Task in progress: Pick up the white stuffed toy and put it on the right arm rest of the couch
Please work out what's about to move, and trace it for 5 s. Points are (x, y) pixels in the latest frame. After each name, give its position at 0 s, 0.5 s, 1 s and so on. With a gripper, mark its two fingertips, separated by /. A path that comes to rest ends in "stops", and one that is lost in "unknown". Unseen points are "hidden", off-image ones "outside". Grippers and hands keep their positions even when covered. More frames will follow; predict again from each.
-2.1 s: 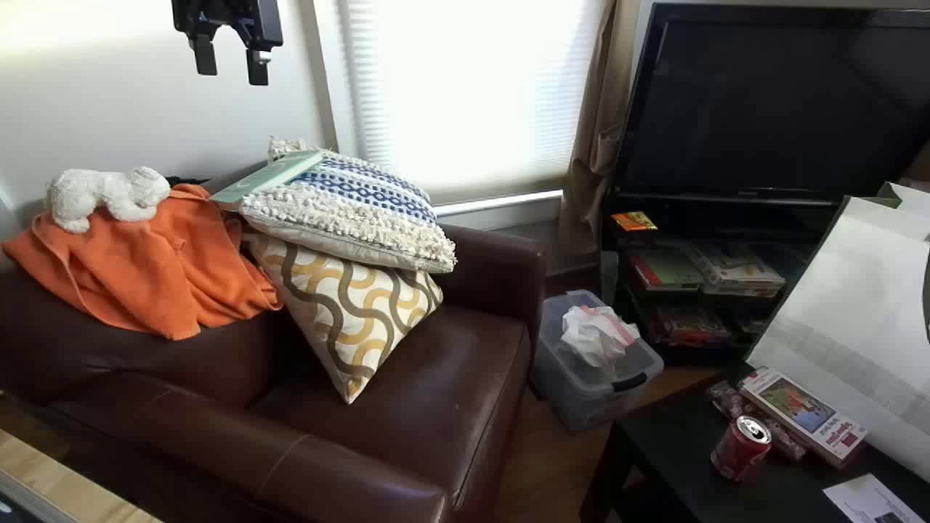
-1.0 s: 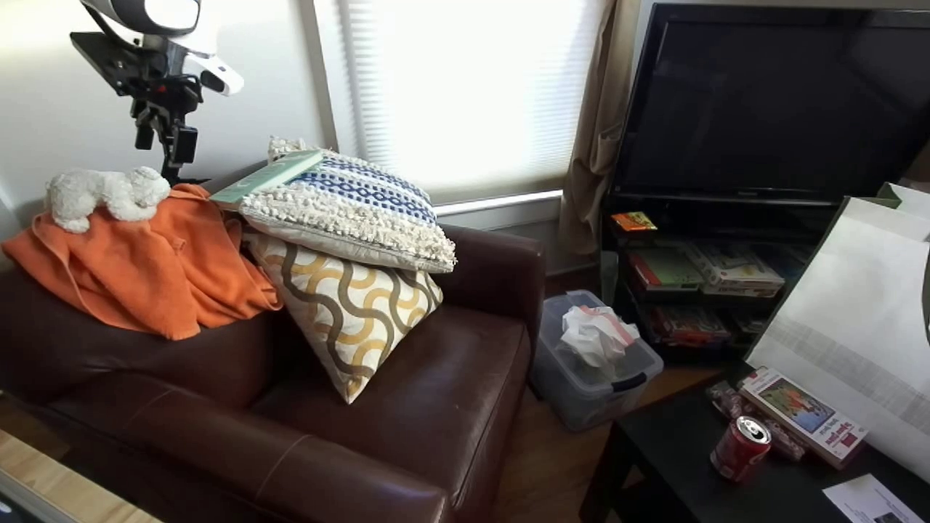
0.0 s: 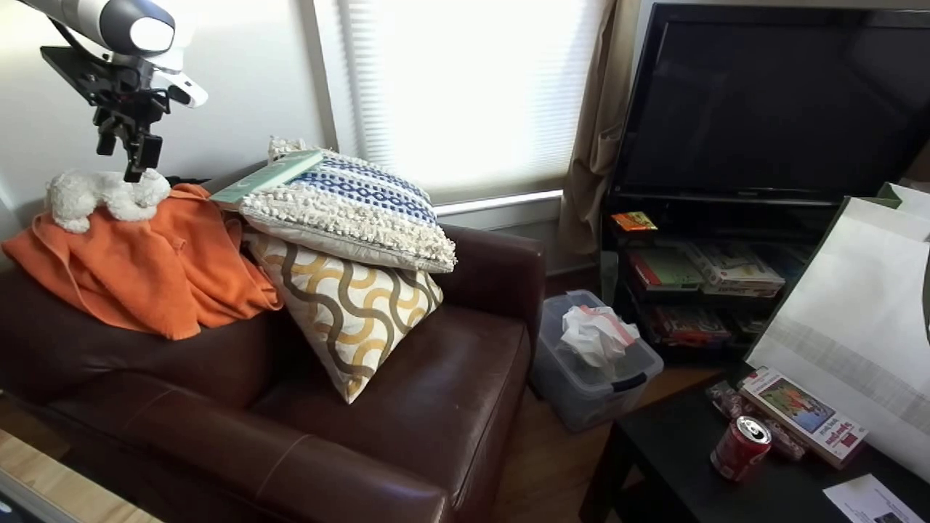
white stuffed bear: (108, 196) (108, 196) (108, 196) (108, 187) (110, 168) (132, 177) (158, 186) (194, 196) (214, 200) (290, 220) (310, 275)
gripper: (132, 183)/(106, 159) (122, 199)/(104, 178) (115, 199)/(109, 191) (113, 188)/(112, 186) (111, 166)/(112, 163) (129, 169)/(131, 166) (154, 186)/(158, 183) (191, 193)/(196, 190) (215, 196)/(220, 192) (290, 210)/(296, 207) (313, 259)/(320, 258)

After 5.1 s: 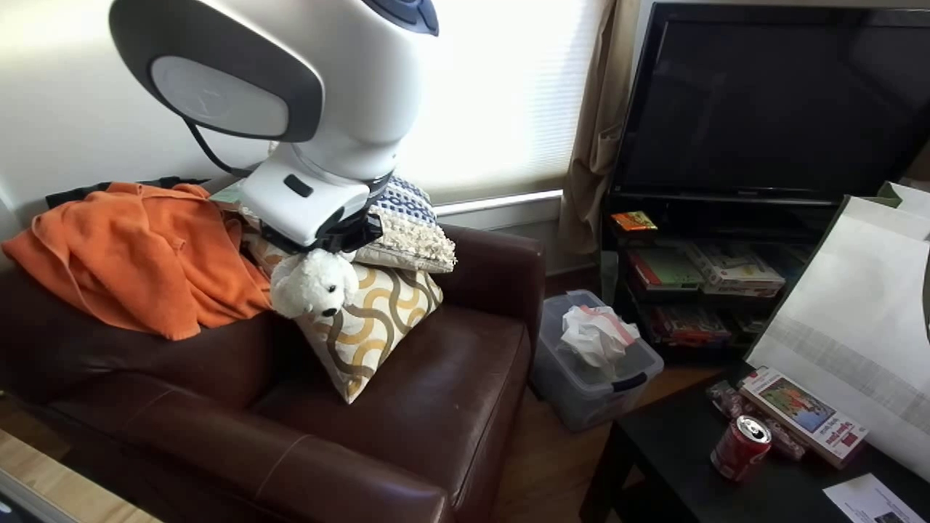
white stuffed bear: (312, 282) (312, 299) (320, 366) (330, 433) (341, 450) (353, 454) (362, 444) (365, 450) (344, 473) (331, 483) (327, 479)
gripper: (311, 264)/(319, 264) (311, 277)/(318, 277) (325, 345)/(332, 345) (336, 421)/(343, 422) (342, 444)/(349, 444) (356, 442)/(362, 440) (366, 432)/(371, 430) (366, 448)/(369, 443) (349, 472)/(349, 466) (336, 488)/(337, 482) (342, 478)/(345, 472)

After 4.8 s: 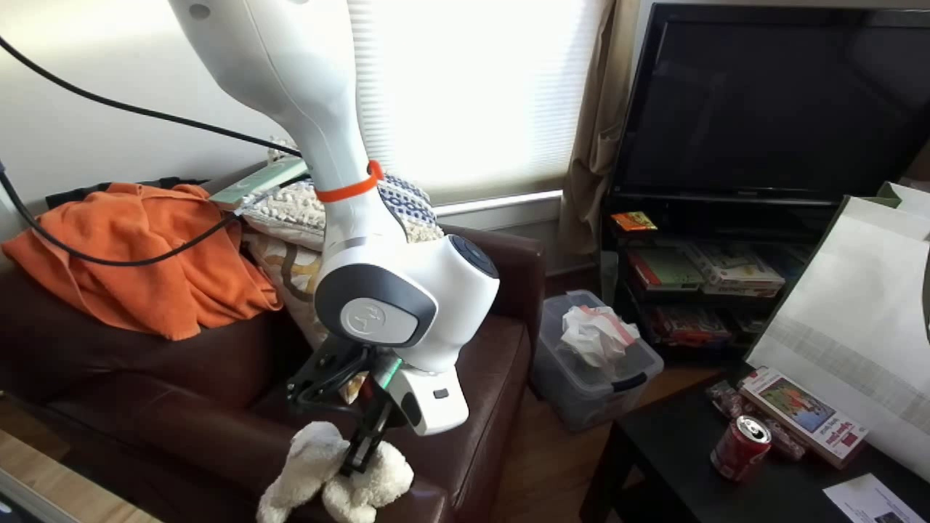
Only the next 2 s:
white stuffed bear: (336, 477) (314, 482) (318, 479) stops
gripper: (347, 474)/(349, 468) (323, 491)/(328, 486) (325, 483)/(330, 478) (317, 478)/(340, 458) (311, 482)/(361, 439)

